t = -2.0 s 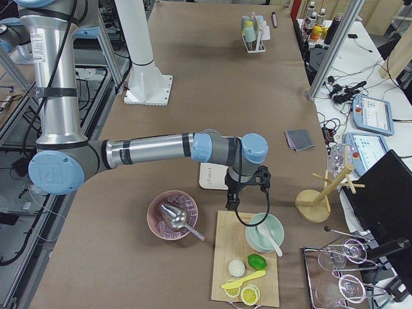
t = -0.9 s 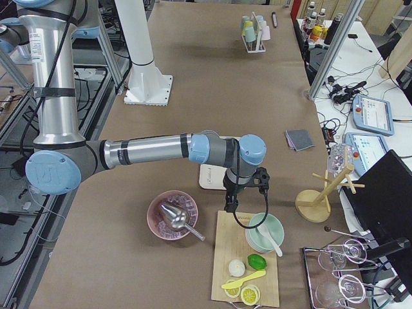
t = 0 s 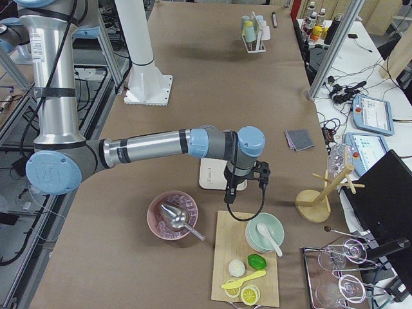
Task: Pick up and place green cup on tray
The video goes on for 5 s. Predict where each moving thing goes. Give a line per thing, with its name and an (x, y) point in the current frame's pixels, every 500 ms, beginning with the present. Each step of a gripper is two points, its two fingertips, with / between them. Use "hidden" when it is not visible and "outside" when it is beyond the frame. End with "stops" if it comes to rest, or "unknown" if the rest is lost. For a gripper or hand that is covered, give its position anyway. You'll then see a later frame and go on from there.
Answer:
cream rectangular tray: (223, 162) (223, 162) (223, 162) (223, 162) (223, 162) (223, 162) (223, 162) (225, 156) (227, 149) (229, 141) (238, 115)
robot's left gripper: outside outside outside outside/(240, 4) outside/(244, 1) outside/(247, 1) outside/(246, 3) outside/(246, 9) (256, 10)/(246, 15) (253, 23)/(244, 23) (249, 30)/(241, 27)
robot's right gripper: (229, 179)/(227, 200) (229, 171)/(226, 191) (229, 179)/(225, 197) (227, 181)/(224, 199) (227, 182)/(225, 200) (228, 184)/(226, 199) (228, 187)/(227, 193) (227, 186)/(227, 188) (228, 182)/(228, 183) (233, 164)/(233, 165) (245, 135)/(245, 136)

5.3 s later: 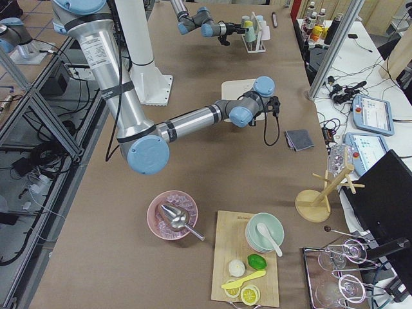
cream rectangular tray: (243, 100) (235, 94) (227, 88) (220, 83) (215, 87) (218, 89) (220, 90) stops
robot's left gripper: (248, 31)/(240, 27) (248, 33)/(241, 29) (249, 36)/(243, 31) (250, 37)/(244, 32) (251, 36)/(245, 32) (252, 36)/(246, 31) (252, 36)/(246, 31) (253, 38)/(247, 33) (253, 38)/(247, 33) (254, 36)/(249, 33) (255, 35)/(250, 31)
robot's right gripper: (249, 121)/(249, 121) (248, 107)/(248, 108) (237, 103)/(237, 104) (226, 101)/(226, 102) (221, 105)/(221, 105) (222, 107)/(222, 107) (224, 107)/(224, 108) (224, 108)/(224, 109) (224, 106)/(224, 109) (230, 103)/(229, 115) (244, 119)/(243, 134)

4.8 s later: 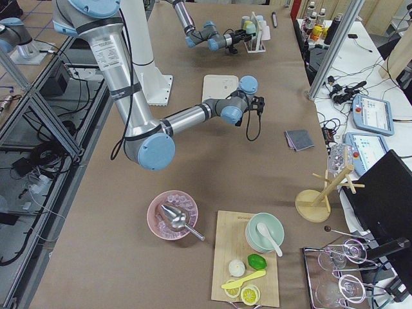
pale green cup: (251, 30) (251, 28) (251, 25) (251, 22) (251, 20) (251, 18) (249, 25) (247, 33) (242, 40) (235, 48) (231, 57)
robot's left gripper: (255, 35)/(250, 32) (255, 34)/(251, 30) (255, 31)/(251, 27) (254, 27)/(251, 23) (253, 21)/(250, 18) (253, 22)/(251, 22) (252, 30)/(250, 33) (251, 32)/(247, 40) (246, 38)/(240, 47) (242, 47)/(234, 55) (233, 62)/(225, 67)
robot's right gripper: (239, 111)/(238, 125) (249, 132)/(249, 147) (237, 152)/(236, 169) (225, 178)/(222, 200) (219, 192)/(221, 216) (218, 194)/(220, 218) (218, 196)/(221, 220) (219, 201)/(223, 224) stops

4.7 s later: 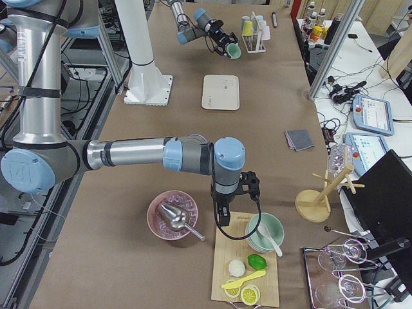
pale green cup: (233, 51) (230, 61) (228, 70) (226, 76) (226, 80) stops
robot's left gripper: (239, 52)/(231, 59) (231, 65)/(224, 70) (232, 74)/(224, 79) (228, 83)/(219, 87) (228, 88)/(219, 92) (229, 89)/(221, 92) (231, 82)/(219, 87) (230, 78)/(218, 83) (229, 77)/(217, 82) (228, 70)/(216, 74) (237, 58)/(225, 63)

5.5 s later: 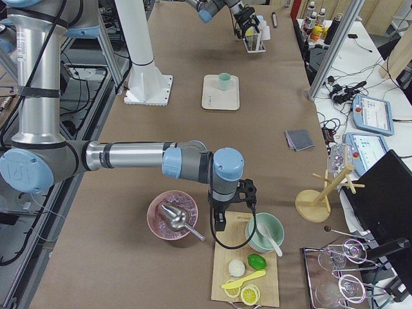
robot's left gripper: (258, 35)/(247, 44) (267, 4)/(258, 13) outside outside outside stops

